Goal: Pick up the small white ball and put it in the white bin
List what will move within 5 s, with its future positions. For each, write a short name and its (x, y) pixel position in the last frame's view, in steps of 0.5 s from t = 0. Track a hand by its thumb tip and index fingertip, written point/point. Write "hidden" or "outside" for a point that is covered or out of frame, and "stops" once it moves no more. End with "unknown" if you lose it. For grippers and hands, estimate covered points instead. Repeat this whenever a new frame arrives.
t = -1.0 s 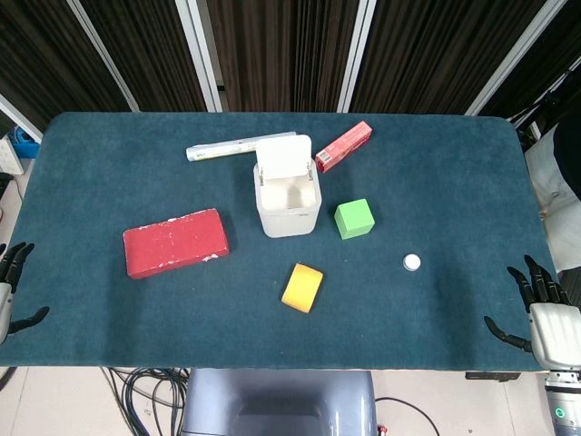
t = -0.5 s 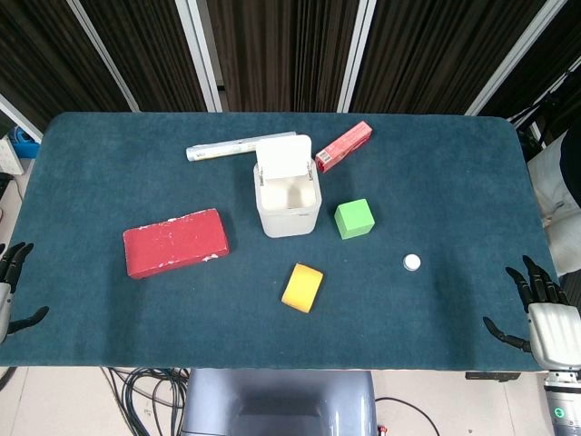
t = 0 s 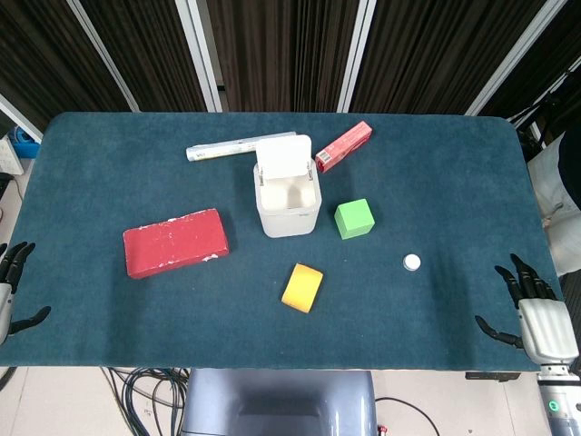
small white ball: (412, 263) (412, 263) (412, 263) (412, 263) (413, 263) (412, 251) (387, 204) (342, 176) (303, 184) (290, 193) hidden
right robot hand: (477, 317)/(496, 267) (437, 284)/(443, 242) (421, 273)/(428, 245) (412, 271)/(420, 250) (408, 270)/(420, 255) (407, 258)/(420, 245) (381, 213)/(395, 198) (336, 185)/(350, 169) (300, 192)/(311, 172) (293, 199)/(300, 170) (297, 197)/(303, 160)

